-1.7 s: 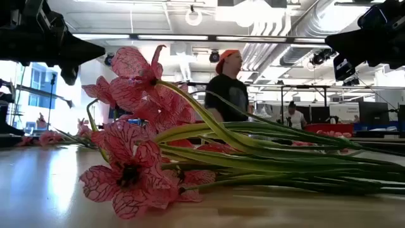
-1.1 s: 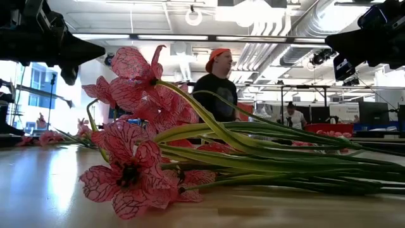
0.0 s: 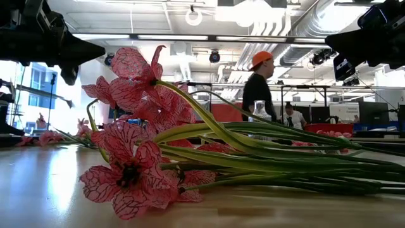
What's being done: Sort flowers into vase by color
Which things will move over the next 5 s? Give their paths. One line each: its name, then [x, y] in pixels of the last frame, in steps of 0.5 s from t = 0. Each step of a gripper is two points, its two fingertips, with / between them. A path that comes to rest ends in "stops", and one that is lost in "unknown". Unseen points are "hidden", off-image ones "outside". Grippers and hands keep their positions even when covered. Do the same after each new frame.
robot's right gripper: [327, 42]/[327, 42] [327, 42]/[327, 42] [327, 42]/[327, 42] [327, 33]/[326, 33] outside [305, 54]/[306, 60] [352, 118]/[363, 121] [336, 134]/[346, 135] [339, 133]/[350, 135] [338, 155]/[349, 155] [332, 151]/[341, 151]

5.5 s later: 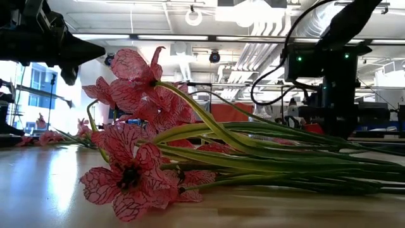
red tulip: [327, 142] [296, 70] [271, 25] [263, 36] [257, 49] [258, 47] [258, 52] [258, 59] [266, 74] [266, 82] [284, 84]
clear glass vase: [260, 125] [260, 125] [260, 125] [260, 125] [260, 125] [260, 125] [263, 125] [267, 125] [270, 125] stops
robot's right gripper: [342, 157]/[342, 157] [329, 83]/[329, 83] [260, 17]/[260, 17] [258, 56]/[258, 56] [252, 67]/[252, 67] [253, 59]/[253, 59] [250, 77]/[250, 77] [256, 84]/[256, 84] [262, 78]/[265, 80] [278, 78]/[282, 87] [309, 24]/[306, 50]

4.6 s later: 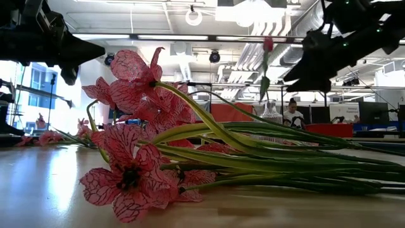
red tulip: [266, 83] [289, 84] [287, 85] stops
red tulip: [361, 156] [361, 156] [361, 156] [361, 156] [361, 156] [361, 156] [330, 112] [282, 44] [259, 12] [263, 17] [267, 23]
robot's right gripper: [284, 80]/[288, 90] [324, 12]/[318, 41] outside outside [370, 122]/[371, 134] [380, 180]/[375, 177] [360, 165]/[359, 165] [272, 41]/[272, 41] [262, 20]/[262, 20] [262, 38]/[262, 38] [269, 25]/[269, 25]

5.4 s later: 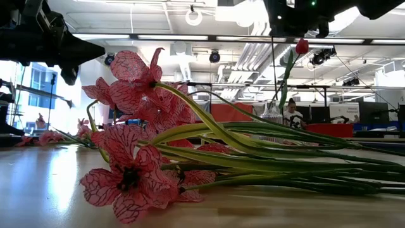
red tulip: [271, 27] [269, 42] [266, 62] [262, 78] stops
robot's left gripper: [106, 52]/[106, 52] [106, 52]/[106, 52] [106, 52]/[106, 52] [106, 52]/[106, 52] [106, 52]/[106, 52] [106, 52]/[106, 52] [104, 24]/[104, 24] [120, 66]/[127, 57] [121, 120]/[137, 112] [113, 130]/[130, 128] [111, 141]/[127, 141]
robot's right gripper: [271, 33]/[271, 33] [267, 40]/[267, 40] [265, 43]/[269, 44] [258, 47]/[271, 54] [257, 13]/[260, 39] outside/[239, 10] outside/[233, 16] outside/[224, 22] [239, 1]/[230, 28] outside/[237, 13] outside/[236, 7]

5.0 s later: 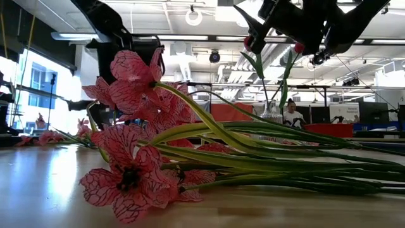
red tulip: [115, 143] [128, 124] [161, 61] [199, 7] [239, 3] [263, 25] [264, 23] [263, 30] [265, 28] [262, 23] [261, 40]
robot's left gripper: [111, 141]/[127, 141] [123, 147]/[124, 147] [177, 57]/[177, 57] outside outside [265, 29]/[265, 29] [264, 22]/[264, 22] [265, 37]/[265, 37] [265, 24]/[265, 24] [261, 22]/[261, 22] [263, 38]/[263, 38]
robot's right gripper: outside/[236, 7] outside/[235, 7] outside outside outside outside outside outside outside outside outside

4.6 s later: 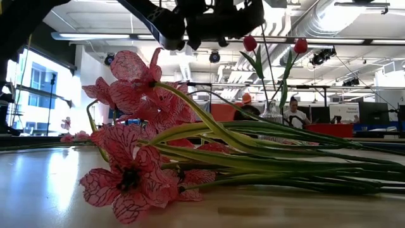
red tulip: [261, 22] [261, 44] [261, 54] [260, 63] [260, 68] stops
robot's left gripper: [261, 22]/[262, 22] [263, 39]/[263, 39] [264, 56]/[268, 53] [251, 64]/[261, 59] [199, 69]/[207, 65] [169, 36]/[177, 25] [155, 17]/[162, 3] [140, 11]/outside [137, 8]/outside [138, 7]/outside [140, 8]/outside

